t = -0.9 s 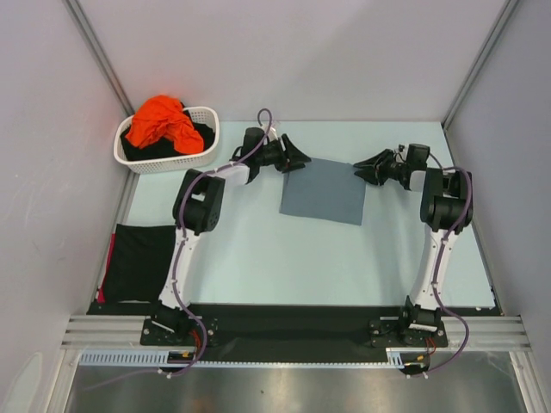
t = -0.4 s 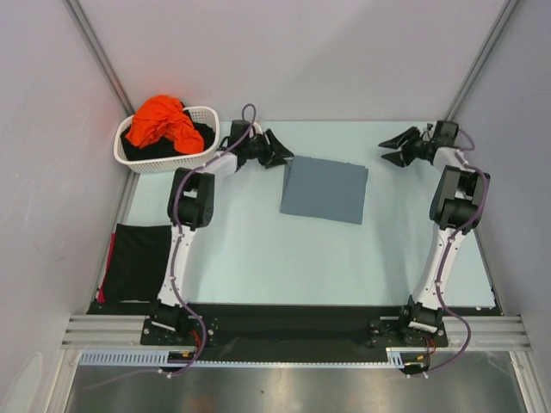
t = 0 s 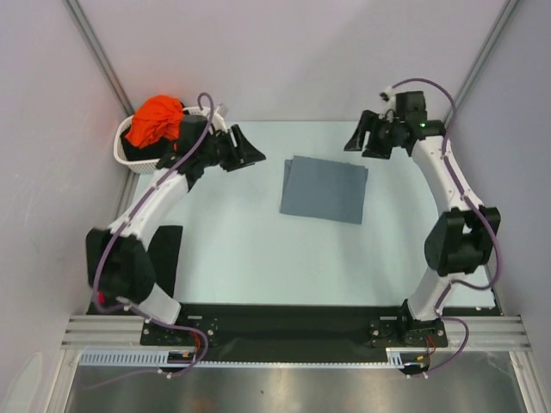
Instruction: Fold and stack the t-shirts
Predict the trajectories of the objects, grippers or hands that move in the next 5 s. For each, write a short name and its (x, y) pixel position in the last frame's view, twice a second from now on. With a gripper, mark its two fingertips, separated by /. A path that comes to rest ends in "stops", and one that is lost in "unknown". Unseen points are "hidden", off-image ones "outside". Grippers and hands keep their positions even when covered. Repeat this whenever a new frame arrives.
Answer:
folded grey-blue t-shirt: (325, 189) (325, 189) (325, 189) (325, 189) (325, 190) (326, 192) (328, 199) (327, 203) (327, 206) (314, 207) (274, 208)
robot's left gripper: (255, 162)/(265, 158) (227, 216)/(242, 208) (202, 237)/(216, 226) (196, 246)/(209, 233) (203, 245)/(218, 229) (225, 238)/(235, 218) (271, 220)/(281, 200) (286, 209)/(297, 189) (293, 197)/(298, 186) (289, 193)/(289, 193) (244, 187)/(244, 187)
robot's right gripper: (346, 149)/(363, 155) (292, 235)/(308, 210) (285, 235)/(289, 213) (289, 220)/(292, 203) (289, 214)/(289, 213) (295, 210)/(295, 210) (310, 219)/(310, 219) (312, 216)/(312, 216) (314, 219)/(314, 219) (316, 227)/(334, 209) (325, 230)/(349, 211)

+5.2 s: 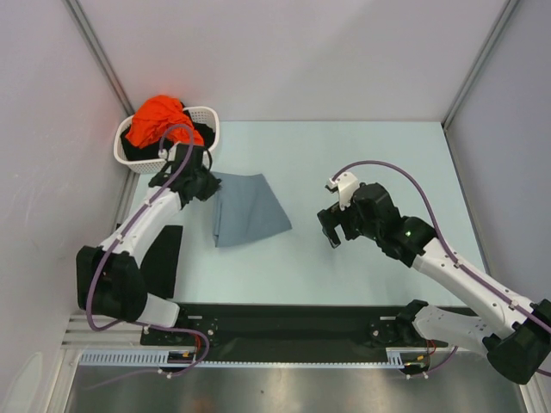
folded grey-blue t-shirt: (248, 209) (218, 211) (188, 211) (174, 211) (161, 212) (153, 213) (150, 214) (148, 216) (147, 227) (147, 243) (141, 256)
robot's left gripper: (218, 187)/(218, 187) (180, 189)/(180, 189) (154, 182)/(154, 182) (142, 183)/(142, 183) (129, 184)/(129, 184) (127, 186)/(127, 186) (121, 187)/(121, 187) (119, 187)/(119, 187) (119, 201)/(119, 201) (117, 230)/(117, 230) (105, 285)/(117, 255)
robot's right gripper: (324, 230)/(349, 212) (323, 229)/(348, 211) (322, 230)/(346, 212) (321, 232)/(344, 212) (319, 232)/(342, 212) (319, 233)/(342, 213) (318, 232)/(341, 212) (316, 235)/(338, 214) (316, 237)/(337, 216) (312, 244)/(333, 221) (312, 249)/(331, 227)

